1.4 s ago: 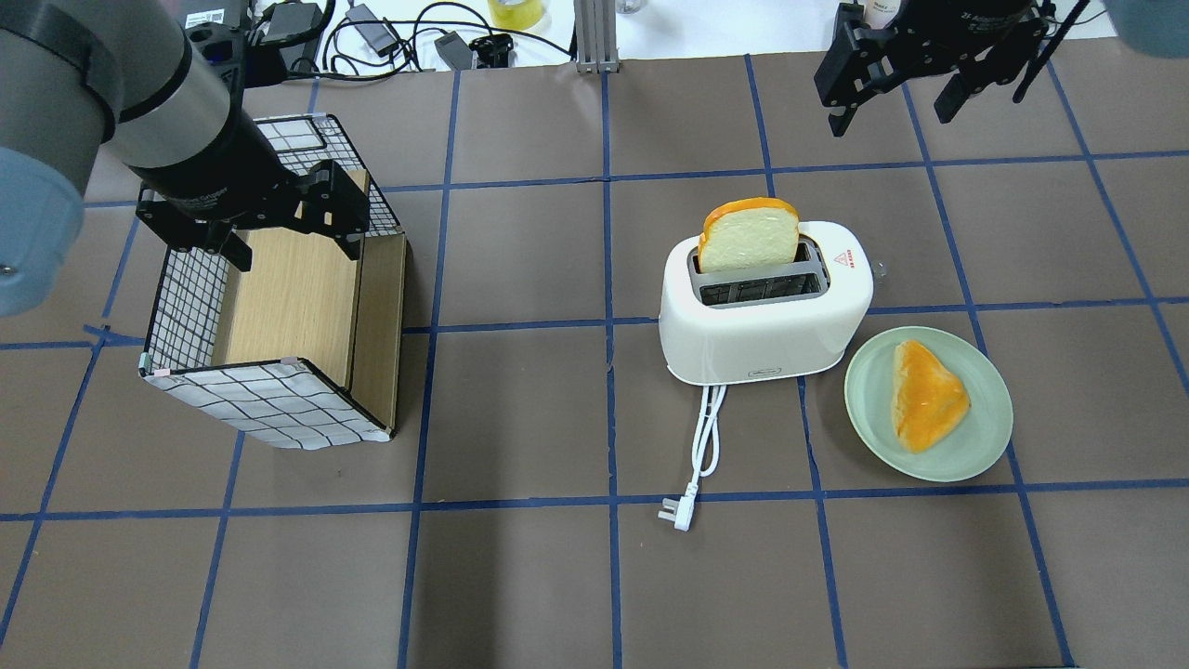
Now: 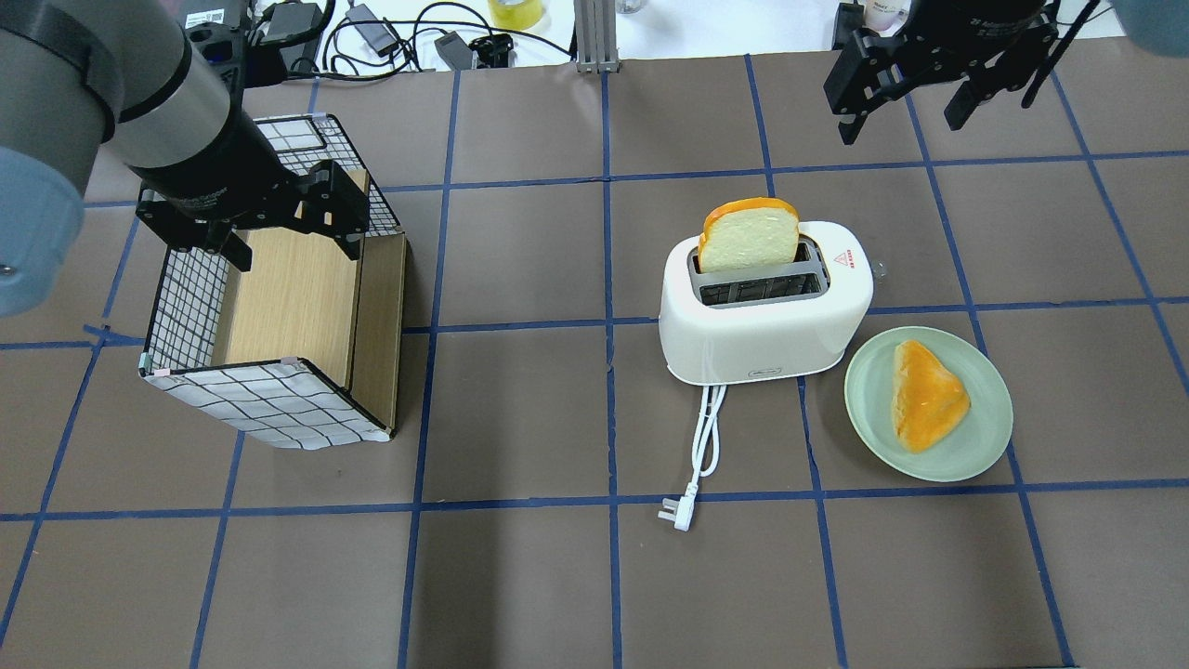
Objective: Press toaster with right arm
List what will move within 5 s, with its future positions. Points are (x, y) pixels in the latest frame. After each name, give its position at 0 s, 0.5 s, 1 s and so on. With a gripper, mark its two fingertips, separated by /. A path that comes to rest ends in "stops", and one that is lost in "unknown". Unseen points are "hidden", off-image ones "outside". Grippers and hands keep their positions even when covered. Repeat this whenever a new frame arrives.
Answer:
robot's right gripper: (849, 136)/(947, 124) (858, 148)/(955, 133) (914, 136)/(1003, 120) (949, 157)/(971, 153) (935, 191)/(936, 191) (902, 206)/(903, 206) (888, 213)/(888, 213) (878, 222)/(878, 222) (880, 237)/(880, 237) (897, 257)/(898, 257) (893, 272)/(893, 272)

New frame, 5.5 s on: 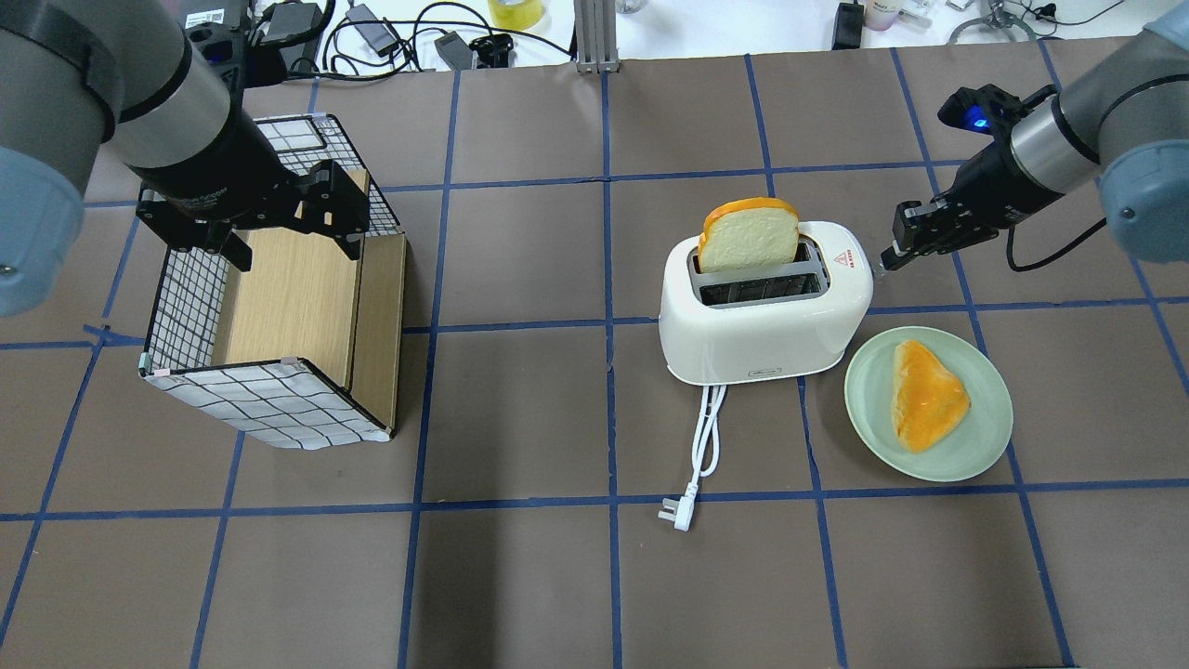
robot's right gripper: (888, 261)/(888, 261) (879, 254)/(879, 255) (874, 260)/(874, 260) (870, 268)/(870, 268) (866, 275)/(866, 275) (867, 273)/(868, 273) (890, 250)/(890, 250) (969, 211)/(969, 211) (952, 204)/(953, 204) (901, 196)/(901, 196) (896, 181)/(927, 185)

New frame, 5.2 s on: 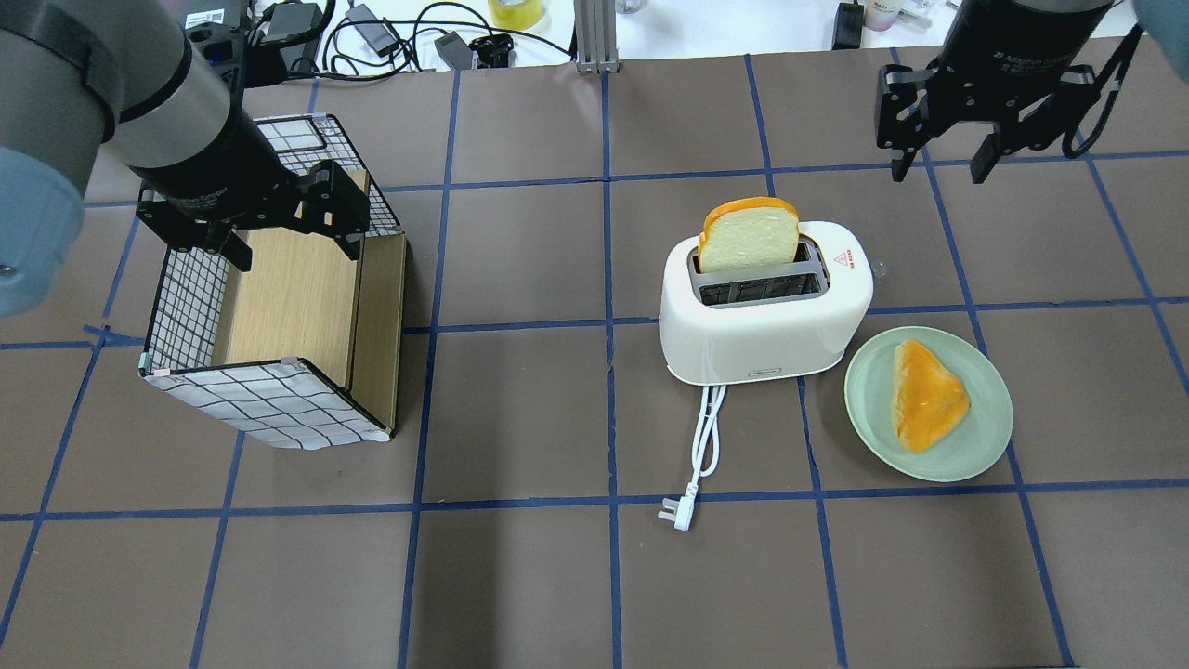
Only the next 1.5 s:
robot's right gripper: (901, 174)/(964, 176) (867, 159)/(973, 153) (835, 156)/(937, 155) (828, 158)/(930, 159)

